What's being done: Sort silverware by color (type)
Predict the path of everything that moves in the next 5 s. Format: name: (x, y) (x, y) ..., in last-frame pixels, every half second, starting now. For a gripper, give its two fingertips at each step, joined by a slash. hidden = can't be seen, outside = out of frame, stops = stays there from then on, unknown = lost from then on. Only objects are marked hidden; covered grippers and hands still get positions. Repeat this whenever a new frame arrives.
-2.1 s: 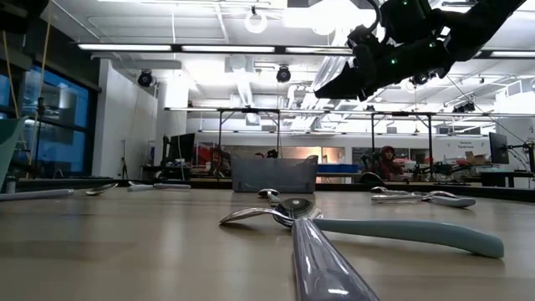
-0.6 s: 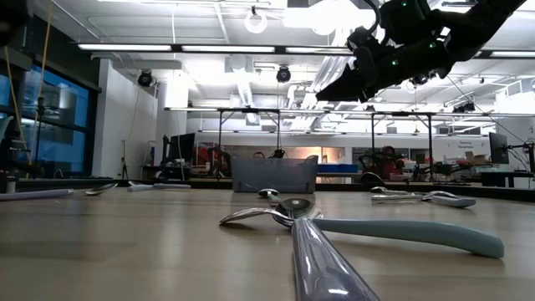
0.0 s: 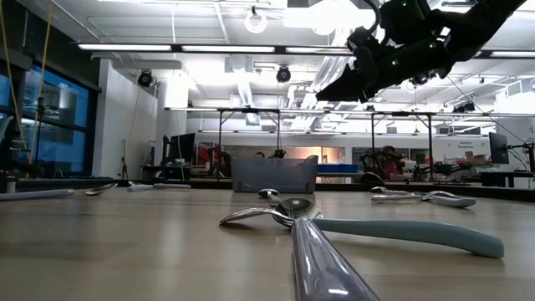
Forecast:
teal plastic basket: (3, 130) (4, 138) (7, 153) (8, 159) stops
robot's left gripper: outside outside outside (4, 66)/(4, 66) (132, 103)/(132, 103) (145, 139)/(146, 138) (156, 161)/(158, 161) (208, 139)/(208, 139) (226, 114)/(226, 114) (211, 130)/(211, 130) (214, 122)/(214, 122)
robot's right gripper: (316, 98)/(316, 98) (316, 99)/(316, 99) (316, 99)/(316, 99) (317, 100)/(317, 100) (315, 107)/(315, 107) (312, 117)/(312, 117) (312, 118)/(312, 118) (308, 108)/(308, 108) (296, 82)/(296, 82) (300, 90)/(300, 90) (333, 111)/(333, 112)

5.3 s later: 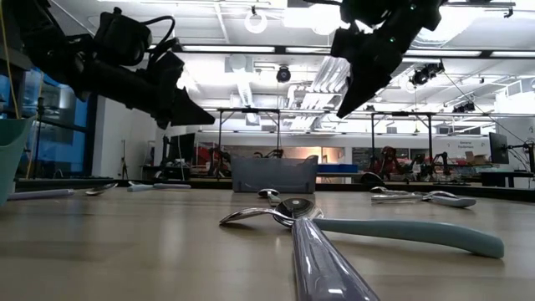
teal-handled fork: (368, 229) (368, 229) (368, 229) (368, 229) (368, 229) (368, 229) (365, 228) (359, 224) (353, 221) (341, 215) (322, 177)
purple-handled spoon: (318, 251) (318, 251) (318, 251) (318, 251) (318, 251) (318, 251) (318, 251) (317, 250) (317, 250) (315, 247) (305, 245)
robot's left gripper: (214, 121)/(214, 121) (216, 118)/(216, 118) (217, 112)/(217, 111) (217, 110)/(217, 110) (219, 106)/(219, 106) (219, 106)/(219, 106) (217, 113)/(217, 113) (216, 115)/(216, 115) (216, 117)/(216, 117) (215, 117)/(215, 117) (212, 121)/(212, 121)
robot's right gripper: (341, 114)/(340, 117) (343, 118)/(341, 119) (330, 141)/(329, 141) (324, 132)/(324, 132) (333, 126)/(333, 126) (337, 119)/(342, 127) (340, 161)/(347, 169) (360, 210)/(363, 210) (362, 227)/(362, 224) (342, 223)/(342, 221) (322, 192)/(322, 192)

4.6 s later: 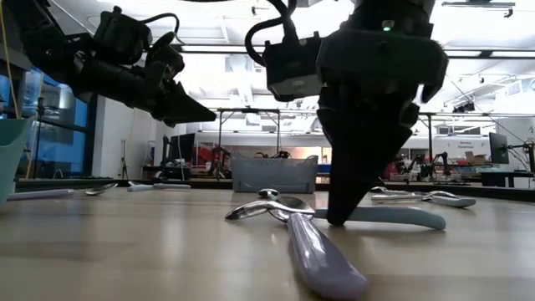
teal-handled fork: (338, 214) (318, 168) (288, 99) (281, 147) (275, 186) stops
purple-handled spoon: (314, 247) (303, 244) stops
purple-handled fork: (411, 197) (411, 197) (411, 197) (411, 197) (411, 197) (411, 197) (411, 197) (411, 197) (411, 197) (410, 197) (370, 164)
robot's left gripper: (215, 118)/(215, 118) (212, 118)/(212, 118) (212, 115)/(212, 115) (213, 116)/(213, 116) (212, 118)/(212, 118) (211, 121)/(211, 121) (206, 134)/(206, 134) (206, 134)/(206, 134) (205, 134)/(205, 134) (205, 135)/(205, 135) (207, 130)/(207, 130)
robot's right gripper: (338, 222)/(338, 220) (314, 163)/(314, 163) (286, 100)/(286, 100) (290, 154)/(290, 154) (281, 171)/(281, 171) (279, 140)/(279, 140) (298, 130)/(298, 130) (385, 155)/(385, 156) (408, 201)/(401, 199) (401, 207)/(401, 207) (374, 167)/(374, 167)

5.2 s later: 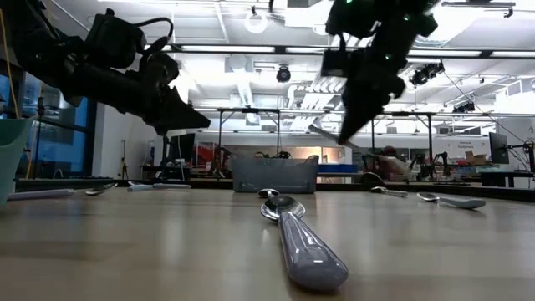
purple-handled fork: (344, 142) (288, 82) (273, 69) (271, 59) (269, 50) (240, 50) (151, 23) hidden hidden hidden hidden
robot's left gripper: (210, 123)/(210, 123) (219, 91)/(218, 88) (233, 66)/(230, 55) (270, 65)/(270, 55) (282, 60)/(282, 58) (256, 64)/(256, 64) (147, 52)/(147, 52) outside outside outside outside
robot's right gripper: (338, 143)/(338, 143) (280, 66)/(280, 66) (269, 48)/(269, 48) (269, 34)/(269, 34) (270, 32)/(270, 32) (270, 40)/(271, 46) (273, 56)/(273, 56) (273, 66)/(273, 66) (272, 66)/(272, 66) (272, 70)/(272, 70) (274, 71)/(274, 71)

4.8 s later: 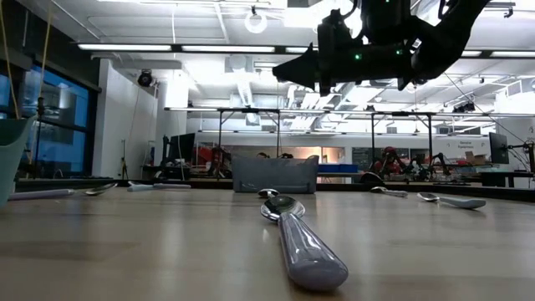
teal plastic basket: (8, 159) (9, 159) (9, 159) (10, 160) (14, 163) (15, 165) (15, 165) (15, 165) (15, 165) (10, 158) (5, 144)
robot's left gripper: outside (66, 69)/(66, 69) (151, 141)/(151, 141) (164, 166)/(163, 167) (175, 176)/(169, 179) (177, 175)/(170, 179) (188, 177)/(189, 177) (194, 171)/(194, 171) (175, 180)/(175, 180) (175, 183)/(175, 183) (185, 183)/(185, 183)
robot's right gripper: (272, 71)/(272, 71) (276, 71)/(276, 71) (277, 79)/(277, 79) (278, 83)/(278, 83) (278, 84)/(278, 84) (278, 85)/(278, 85) (278, 85)/(278, 85) (280, 92)/(280, 92) stops

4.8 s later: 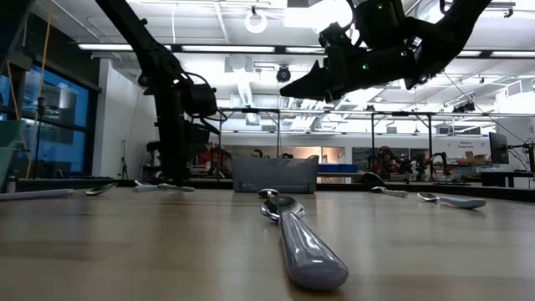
teal plastic basket: (6, 150) (3, 135) stops
robot's left gripper: (180, 184)/(180, 184) (201, 163)/(201, 163) (190, 131)/(190, 131) (165, 132)/(165, 132) (157, 132)/(157, 132) (156, 132)/(156, 132) (157, 129)/(157, 129) (159, 124)/(159, 124) stops
robot's right gripper: (280, 93)/(280, 93) (281, 95)/(281, 95) (260, 101)/(260, 101) (211, 137)/(217, 137) (182, 159)/(190, 159) (186, 173)/(194, 171) (181, 163)/(188, 162) (173, 147)/(173, 147) (185, 170)/(185, 170) (184, 173)/(193, 173) (187, 175)/(194, 175)

